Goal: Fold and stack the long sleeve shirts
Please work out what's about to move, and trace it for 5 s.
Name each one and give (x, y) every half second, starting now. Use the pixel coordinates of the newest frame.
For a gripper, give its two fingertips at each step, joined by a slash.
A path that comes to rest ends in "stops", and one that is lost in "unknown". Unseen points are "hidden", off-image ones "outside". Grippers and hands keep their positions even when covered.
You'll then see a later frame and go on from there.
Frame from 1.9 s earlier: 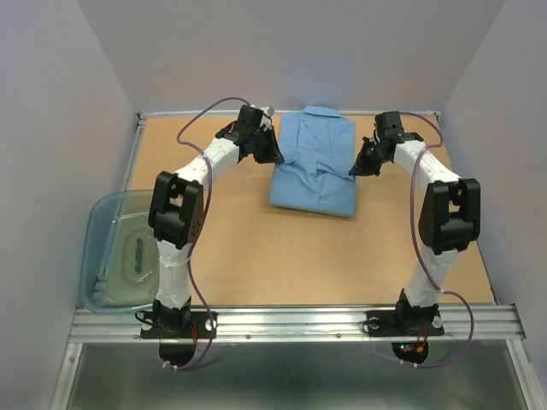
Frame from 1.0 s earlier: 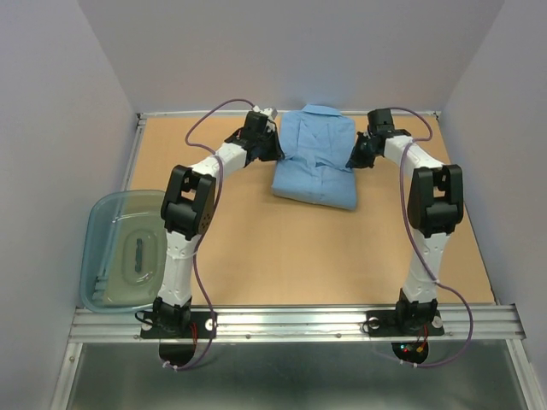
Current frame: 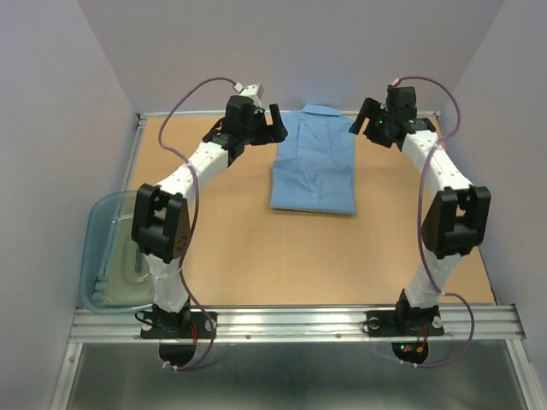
robot's left gripper: (263, 136)/(287, 133) (259, 167)/(280, 165) (266, 158)/(284, 157) (268, 164)/(284, 164) (270, 159)/(284, 159) (271, 157)/(287, 158) (283, 154)/(296, 154) (286, 164)/(299, 164) stops
robot's right gripper: (350, 131)/(370, 139) (353, 168)/(364, 173) (344, 164)/(355, 168) (341, 164)/(348, 167) (347, 160)/(347, 160) (351, 159)/(351, 159) (351, 165)/(351, 165) (347, 161)/(361, 166) (322, 144)/(330, 149) (315, 161)/(321, 168) (313, 165)/(319, 171)

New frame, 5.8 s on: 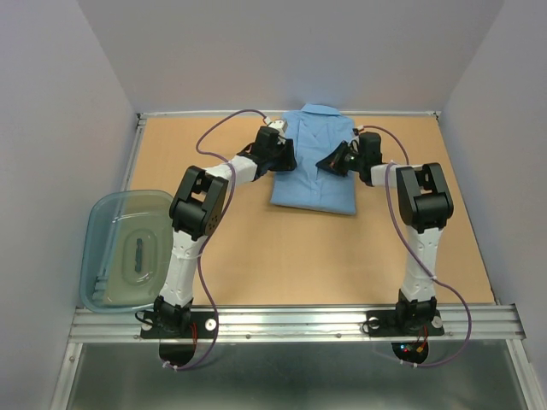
robot's right gripper: (316, 165)/(316, 165) (321, 157)/(321, 157) (316, 153)/(316, 153) (315, 144)/(315, 144) (314, 147)/(323, 152) (313, 164)/(322, 172) (313, 170)/(321, 179) (311, 170)/(316, 177) (311, 162)/(311, 162) (308, 155)/(308, 155) (316, 157)/(316, 157)

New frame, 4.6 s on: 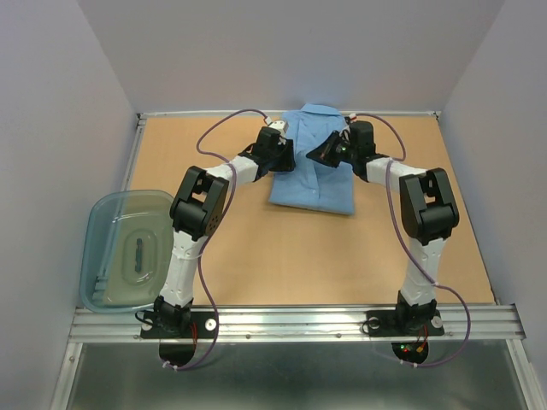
robot's left gripper: (280, 164)/(294, 164) (280, 164)/(293, 164) (274, 161)/(294, 162) (307, 153)/(321, 156) (310, 176)/(326, 180) (296, 157)/(316, 159) (282, 197)/(295, 195) (279, 198)/(294, 194) (282, 202)/(293, 199) (277, 208)/(286, 204) (285, 167)/(300, 162)
robot's right gripper: (307, 155)/(307, 155) (319, 156)/(319, 157) (325, 155)/(330, 158) (336, 169)/(339, 173) (339, 166)/(343, 171) (331, 168)/(338, 175) (326, 200)/(332, 206) (323, 192)/(329, 197) (292, 190)/(297, 195) (306, 197)/(310, 203) (310, 158)/(314, 164)

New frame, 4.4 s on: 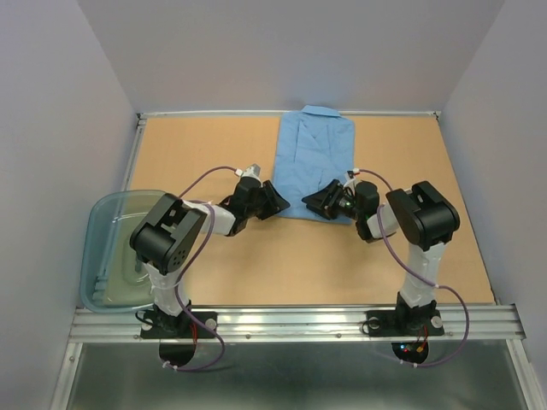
robot's left gripper: (279, 208)/(288, 204) (278, 183)/(293, 177) (291, 181)/(305, 176) (290, 180)/(304, 175) (284, 172)/(301, 167) (276, 199)/(292, 194) (263, 197)/(281, 189) (244, 205)/(265, 194) (236, 222)/(257, 208) (240, 224)/(260, 211) (247, 230)/(266, 215)
robot's right gripper: (304, 199)/(308, 205) (312, 167)/(316, 172) (311, 171)/(315, 178) (349, 167)/(352, 174) (352, 158)/(355, 165) (330, 204)/(335, 210) (335, 205)/(341, 211) (321, 203)/(337, 199) (334, 223)/(349, 214) (336, 219)/(346, 212) (317, 228)/(317, 228)

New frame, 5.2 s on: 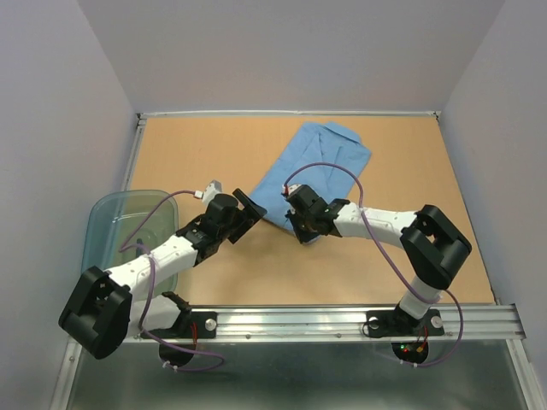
blue long sleeve shirt: (309, 180) (308, 184) (307, 185) (306, 186) (306, 187) (305, 189) (305, 189) (306, 193) (296, 196) (286, 197) (276, 199)
robot's left gripper: (248, 226)/(265, 210) (255, 229)/(271, 213) (268, 224)/(273, 219) (270, 222)/(270, 222) (269, 223)/(270, 223) (266, 221)/(267, 221) (267, 222)/(267, 222) (266, 224)/(267, 224) (250, 223)/(251, 222) (231, 212)/(231, 212) (238, 202)/(239, 202)
robot's right gripper: (301, 235)/(301, 235) (286, 239)/(286, 239) (283, 239)/(283, 239) (274, 231)/(281, 229) (285, 250)/(287, 251) (304, 239)/(305, 240) (298, 208)/(300, 209) (324, 215)/(325, 216) (335, 195)/(340, 197) (297, 215)/(303, 214) (288, 217)/(294, 217)

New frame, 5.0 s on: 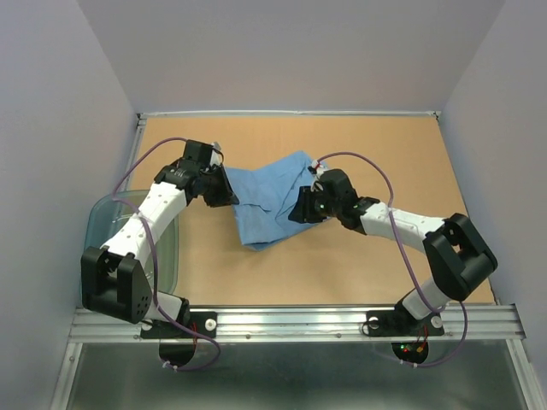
blue long sleeve shirt: (275, 199) (266, 204) (261, 206) (259, 208) (257, 209) (256, 211) (261, 207) (268, 204) (273, 203) stops
robot's left gripper: (237, 202)/(238, 202) (218, 211)/(218, 211) (216, 214)/(217, 214) (216, 211)/(217, 211) (234, 201)/(234, 200) (247, 199)/(248, 199) (259, 197)/(260, 197) (273, 191)/(273, 191) (282, 195)/(283, 195) (290, 187)/(302, 183) (276, 160)/(289, 156)
robot's right gripper: (288, 218)/(294, 217) (276, 212)/(282, 212) (252, 217)/(253, 217) (240, 220)/(240, 220) (227, 224)/(228, 224) (244, 214)/(248, 213) (293, 200)/(298, 201) (300, 215)/(304, 216) (300, 215)/(304, 216) (308, 200)/(324, 203) (296, 194)/(315, 195)

